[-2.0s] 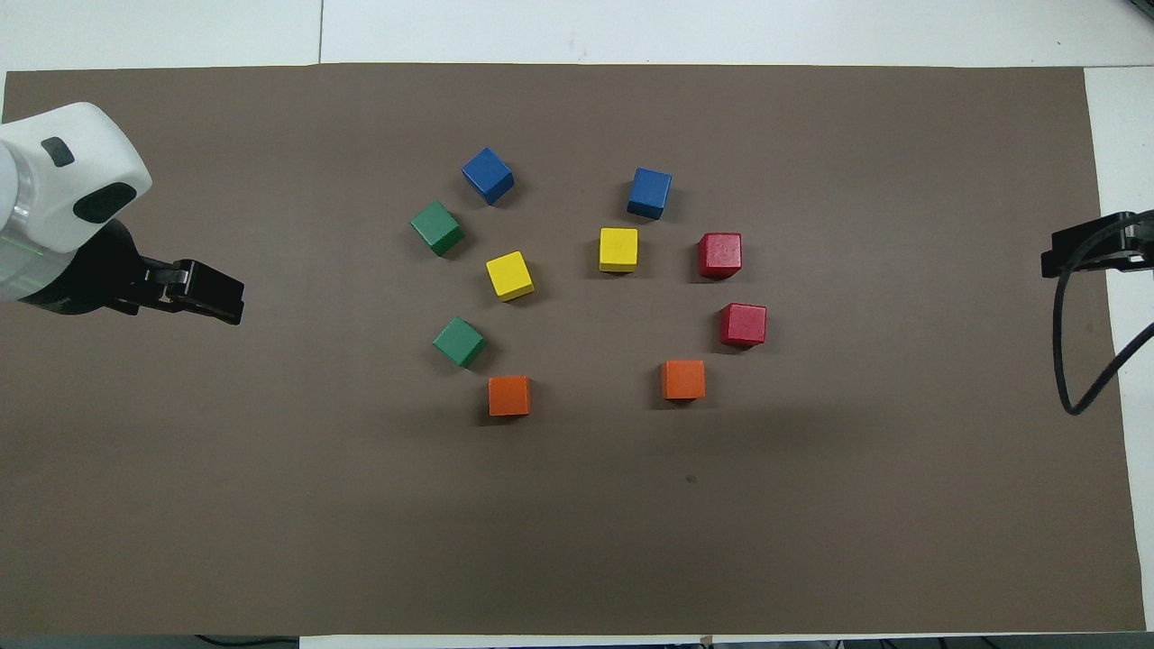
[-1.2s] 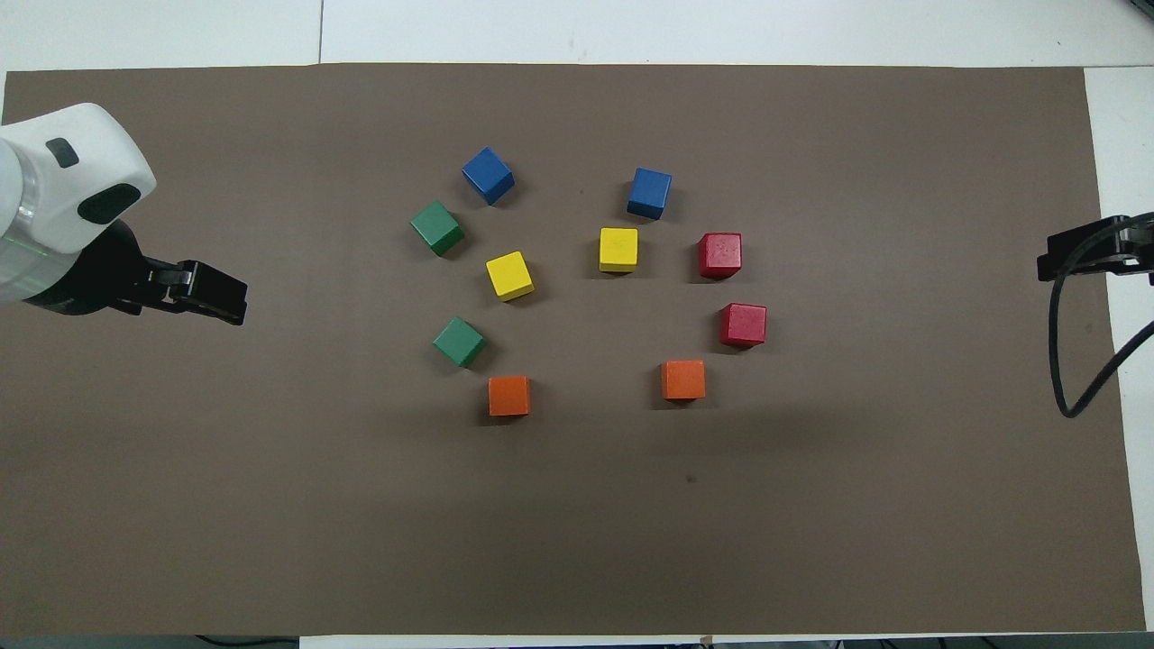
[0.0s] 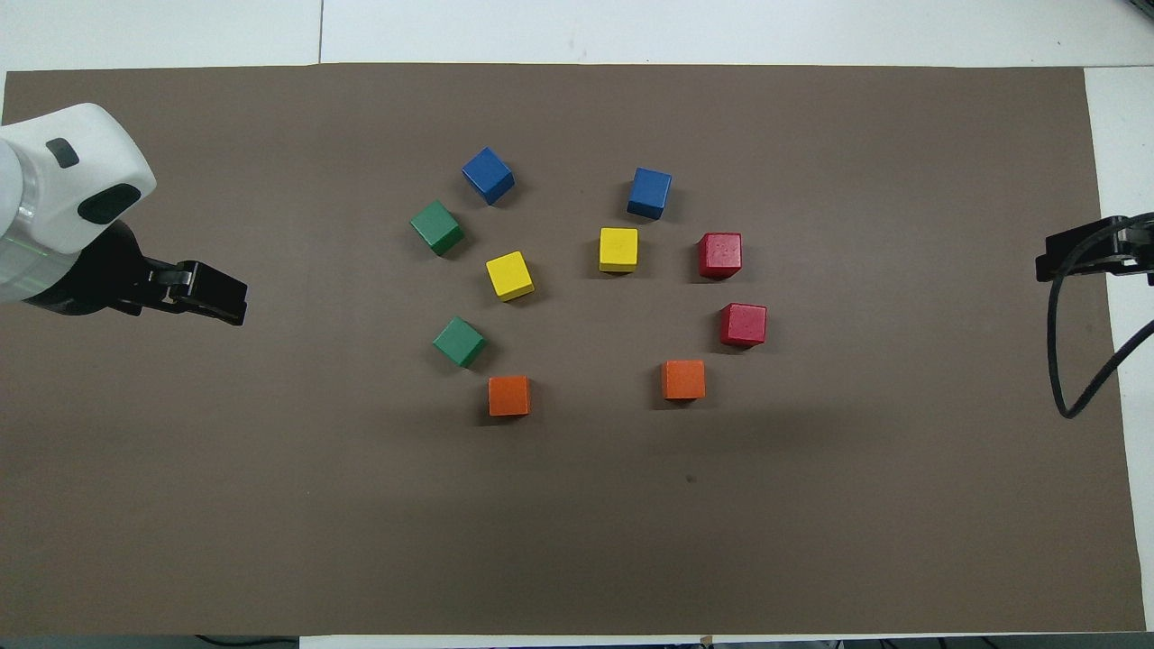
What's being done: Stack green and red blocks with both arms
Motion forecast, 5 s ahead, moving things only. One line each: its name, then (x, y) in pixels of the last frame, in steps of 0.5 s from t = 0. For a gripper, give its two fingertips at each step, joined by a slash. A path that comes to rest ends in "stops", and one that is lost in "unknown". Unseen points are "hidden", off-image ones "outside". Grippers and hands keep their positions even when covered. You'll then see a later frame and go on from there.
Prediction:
robot's left gripper: (234, 311)/(138, 303) (235, 312)/(140, 303) (243, 306)/(145, 316) (315, 295)/(225, 323) (329, 297)/(241, 327) (417, 303)/(342, 337) (462, 306)/(401, 341) (471, 312)/(415, 349) (478, 312)/(424, 349) (478, 312)/(427, 351) (475, 329)/(445, 352)
robot's right gripper: (1152, 274)/(1047, 270) (1151, 275)/(1046, 272) (1149, 278)/(1044, 274) (1145, 280)/(1041, 277) (1086, 278)/(992, 276) (949, 275)/(866, 269) (879, 275)/(801, 271) (824, 275)/(752, 268) (795, 285)/(727, 279) (782, 324)/(715, 320) (783, 325)/(717, 319)

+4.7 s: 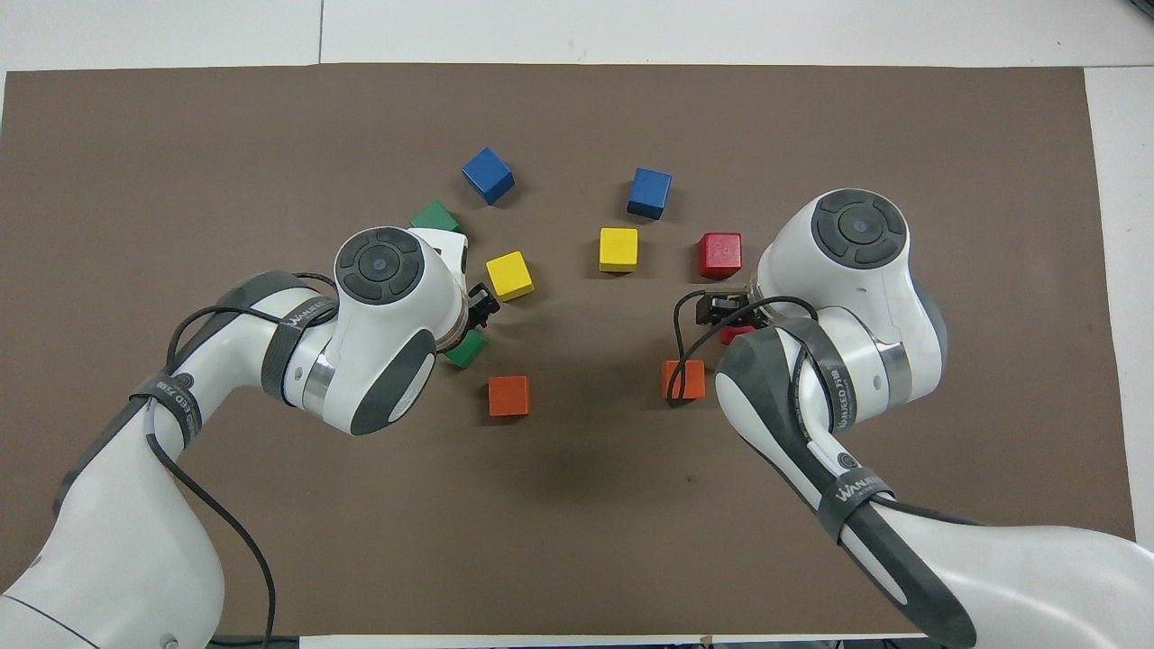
green block: (462, 344) (446, 337) (400, 323) (291, 309) (208, 296) (220, 288) (222, 287) (222, 287) (222, 287) (222, 287) hidden
red block: (743, 324) (743, 324) (743, 324) (743, 324) (743, 324) (745, 324) (777, 311) (868, 291) (908, 288) (890, 298) (885, 301)
robot's left gripper: (477, 319)/(430, 354) (476, 330)/(446, 352) (417, 311)/(381, 329) (294, 301)/(254, 306) (224, 291)/(185, 294) (233, 283)/(196, 284) (235, 285)/(199, 286) (243, 281)/(182, 283) (254, 256)/(187, 271) (349, 228)/(290, 267) (430, 214)/(378, 258)
robot's right gripper: (785, 326)/(718, 322) (785, 325)/(720, 320) (785, 327)/(720, 322) (785, 330)/(720, 325) (780, 330)/(718, 325) (769, 333)/(723, 329) (795, 324)/(756, 320) (923, 294)/(883, 296) (926, 297)/(889, 301) (908, 304)/(872, 308) (906, 306)/(870, 310)

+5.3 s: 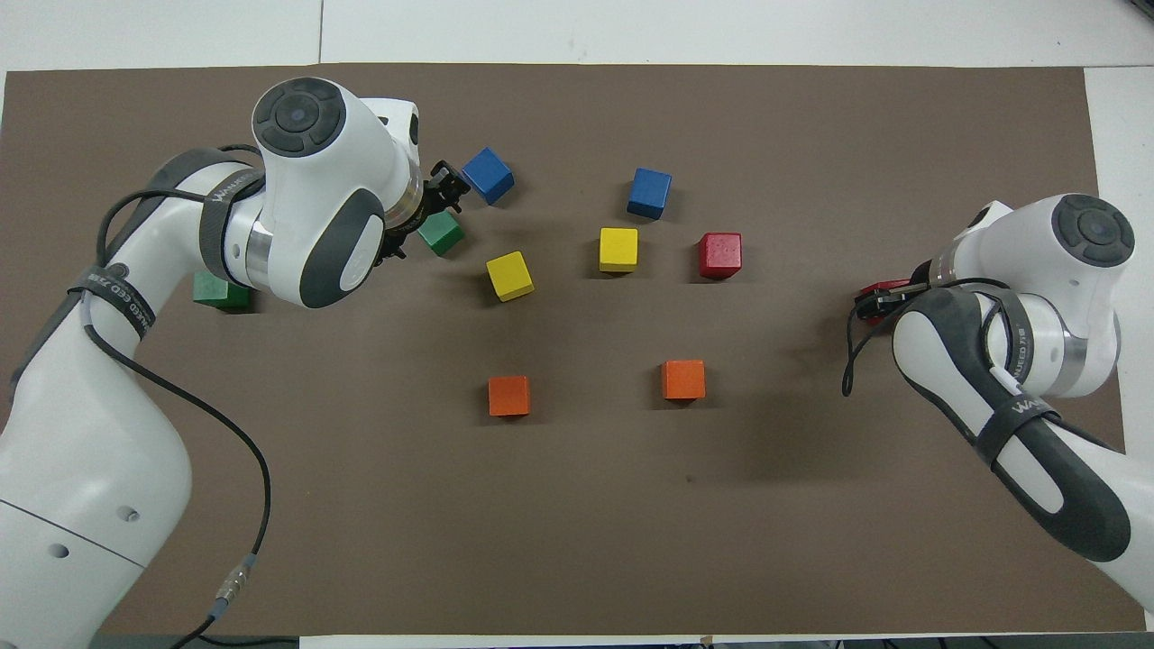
green block: (438, 229) (438, 229) (438, 229) (438, 229) (438, 229) (438, 229) (414, 229) (309, 226) (224, 235) (190, 256) (179, 268)
red block: (719, 254) (719, 254) (719, 254) (719, 254) (719, 254) hidden hidden hidden hidden (730, 252) (780, 228)
robot's left gripper: (450, 205)/(400, 247) (446, 195)/(395, 235) (457, 205)/(407, 242) (456, 202)/(406, 240) (460, 200)/(411, 238) (452, 205)/(413, 236) (439, 214)/(410, 235) (317, 209)/(277, 220) (209, 220)/(167, 224) (203, 247)/(163, 246) (207, 261)/(169, 262)
robot's right gripper: (915, 305)/(865, 311) (957, 289)/(889, 295) (888, 268)/(814, 272) (843, 249)/(771, 253) (785, 231)/(717, 235) (758, 223)/(694, 227) (755, 233)/(692, 236) (760, 255)/(699, 257) (753, 258)/(693, 261) (744, 261)/(710, 262) (796, 238)/(758, 238)

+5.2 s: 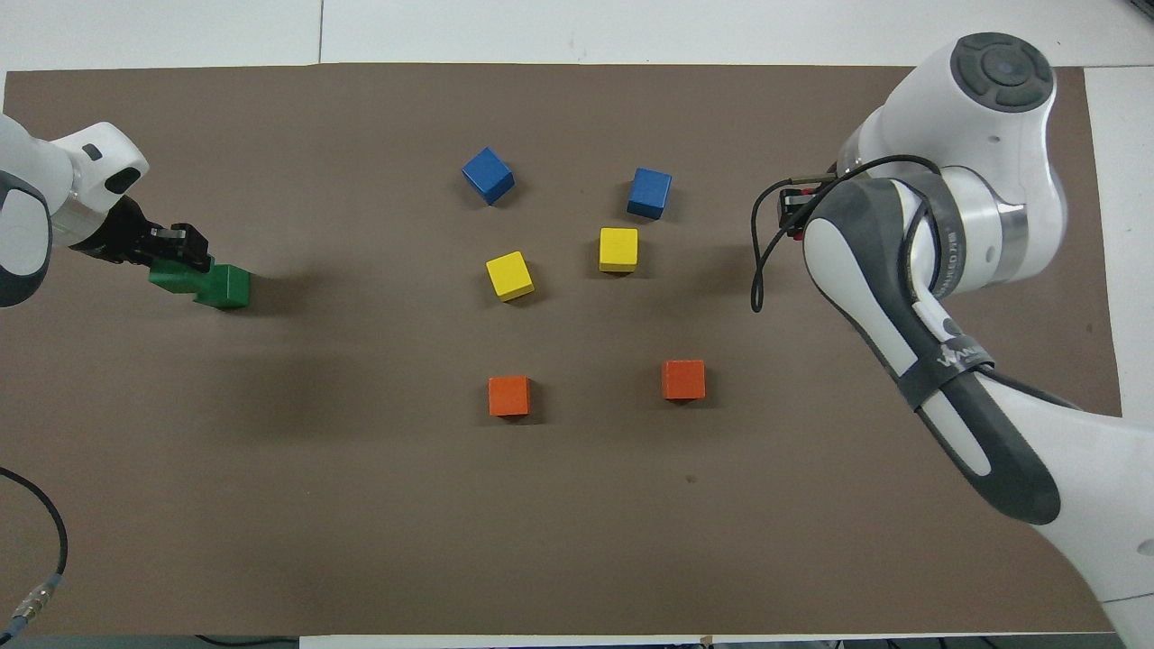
red block: (811, 213) (883, 230) (905, 266) (910, 280) (916, 266) (910, 278) (909, 291) stops
robot's left gripper: (201, 262)/(163, 263) (212, 264)/(175, 264) (213, 267)/(176, 267) (214, 267)/(177, 267) (216, 269)/(179, 269) (215, 270)/(178, 270) (215, 268)/(178, 268) (216, 267)/(178, 267) (218, 268)/(177, 268) (224, 267)/(159, 267) (198, 264)/(127, 263)
robot's right gripper: (833, 227)/(792, 228) (912, 235)/(873, 241) (912, 275)/(875, 281) (925, 290)/(888, 296) (931, 274)/(893, 279) (928, 287)/(891, 292) (928, 300)/(891, 306) (924, 309)/(887, 315) stops

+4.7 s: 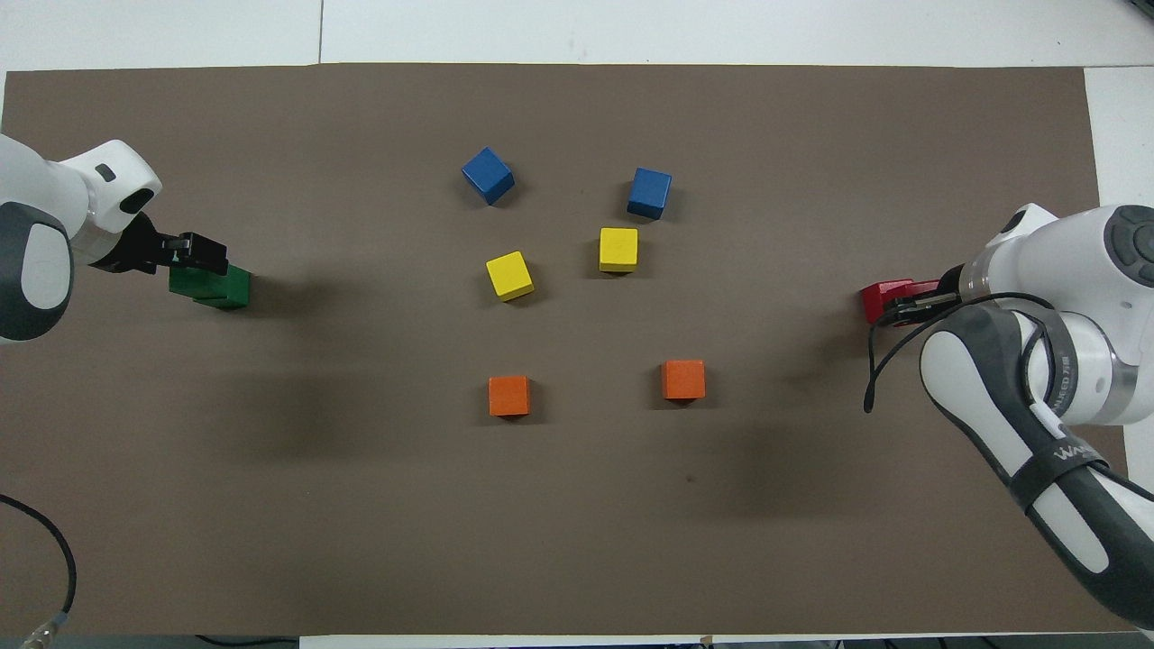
robot's left gripper: (218, 264)/(152, 264) (179, 263)/(104, 262) (124, 292)/(31, 290) (138, 315)/(41, 310) (126, 314)/(26, 308) (150, 306)/(53, 297) (147, 300)/(50, 292) (149, 306)/(52, 299) stops
robot's right gripper: (929, 310)/(892, 315) (928, 307)/(891, 311) (925, 307)/(888, 312) (923, 307)/(887, 312) (923, 305)/(886, 310) (923, 304)/(886, 309) (939, 301)/(875, 310) (945, 293)/(880, 301) (995, 247)/(920, 257) (1096, 232)/(1002, 245) (1129, 296)/(1031, 310)

